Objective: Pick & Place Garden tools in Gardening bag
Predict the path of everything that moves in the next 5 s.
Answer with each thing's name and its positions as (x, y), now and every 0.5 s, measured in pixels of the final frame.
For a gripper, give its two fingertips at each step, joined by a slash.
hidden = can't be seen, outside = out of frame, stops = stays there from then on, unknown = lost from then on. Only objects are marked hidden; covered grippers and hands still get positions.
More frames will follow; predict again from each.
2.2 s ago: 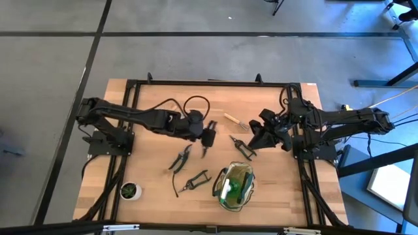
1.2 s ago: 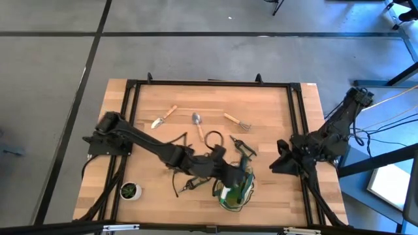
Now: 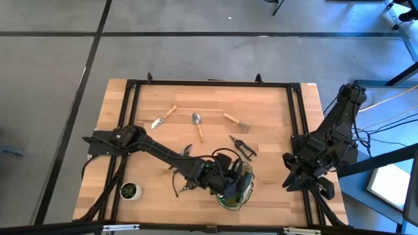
teal-handled pruning shears: (238, 176) (240, 178) (241, 179) (243, 181) (244, 183) (245, 185) stops
robot's left gripper: (231, 172)/(239, 175) (234, 175)/(241, 180) (240, 179)/(246, 183) (236, 178)/(244, 183) (241, 169)/(250, 175) (237, 175)/(243, 182) (239, 177)/(241, 181) (240, 172)/(242, 176) (230, 176)/(231, 178) (230, 178)/(230, 178) (230, 182)/(230, 182)
robot's right gripper: (287, 191)/(283, 188) (289, 191)/(285, 188) (289, 191)/(285, 187) (290, 189)/(286, 185) (291, 186)/(287, 183) (291, 186)/(287, 183) (290, 185)/(286, 182) (290, 189)/(286, 185) (272, 200)/(270, 197) (260, 197)/(259, 193) (259, 203)/(258, 198)

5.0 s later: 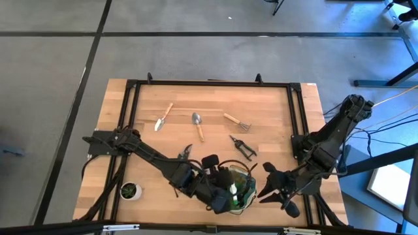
teal-handled pruning shears: (246, 187) (246, 187) (245, 186) (244, 186) (244, 186) (243, 186) (242, 185) (239, 182) (237, 181) stops
robot's left gripper: (230, 182)/(230, 182) (232, 189)/(232, 189) (216, 163)/(216, 163) (210, 157)/(210, 157) (208, 161)/(208, 161) (207, 163)/(207, 163) (207, 163)/(207, 163) (207, 162)/(207, 162) (199, 176)/(199, 176) (207, 184)/(207, 184) (213, 180)/(213, 181)
robot's right gripper: (259, 203)/(258, 198) (252, 205)/(251, 201) (248, 196)/(247, 192) (249, 189)/(247, 185) (247, 189)/(247, 189) (247, 186)/(247, 186) (245, 186)/(245, 186) (239, 177)/(239, 176) (236, 177)/(236, 177) (234, 178)/(234, 178) (230, 181)/(230, 181)

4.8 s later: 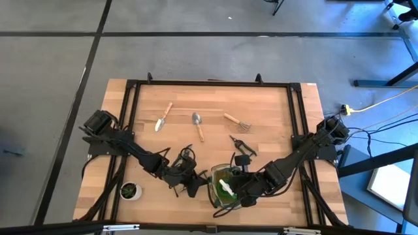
robot's right gripper: (232, 179)/(232, 179) (232, 180)/(232, 180) (230, 178)/(230, 178) (236, 160)/(240, 156) (234, 164)/(242, 156) (227, 161)/(235, 156) (224, 155)/(232, 150) (227, 157)/(235, 153) (226, 158)/(232, 154) (226, 157)/(230, 155) (226, 156)/(228, 155)

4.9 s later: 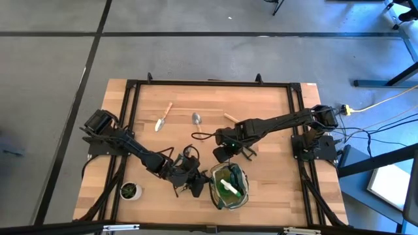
robot's right gripper: (226, 156)/(228, 155) (224, 151)/(226, 149) (224, 159)/(225, 157) (224, 163)/(225, 162) (220, 166)/(222, 164) (221, 153)/(223, 152) (217, 157)/(218, 156) (218, 163)/(221, 158) (215, 163)/(219, 157) (216, 161)/(218, 159) (217, 166)/(217, 166)

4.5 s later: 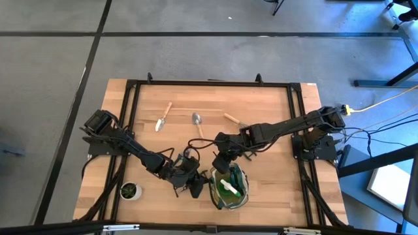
green spray bottle with white nozzle: (227, 187) (227, 187) (227, 187) (228, 187) (230, 187) (232, 187) (235, 186) (236, 186) (234, 187) (230, 187) (228, 187)
robot's right gripper: (216, 161)/(218, 159) (217, 166)/(217, 166) (219, 170)/(219, 170) (222, 172)/(222, 171) (224, 175)/(225, 175) (224, 176)/(224, 176) (230, 173)/(230, 173) (228, 175)/(228, 174) (227, 177)/(229, 172) (220, 173)/(223, 164) (233, 179)/(235, 171)

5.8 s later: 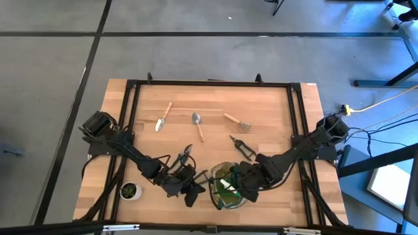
green gardening bag: (229, 186) (225, 185) (221, 185) stops
green spray bottle with white nozzle: (227, 187) (223, 187) (220, 187) stops
robot's left gripper: (205, 191)/(205, 191) (205, 190)/(205, 190) (211, 186)/(211, 186) (210, 186)/(210, 186) (211, 176)/(211, 177) (208, 162)/(208, 162) (189, 156)/(189, 156) (174, 157)/(174, 157) (169, 155)/(169, 155) (169, 157)/(169, 157) (172, 157)/(172, 158)
robot's right gripper: (249, 183)/(252, 176) (244, 177)/(248, 171) (238, 181)/(241, 174) (235, 182)/(239, 175) (225, 178)/(227, 171) (220, 199)/(220, 189) (219, 200)/(217, 191) (217, 200)/(216, 190) (216, 197)/(214, 188) (221, 205)/(218, 197) (228, 198)/(226, 191)

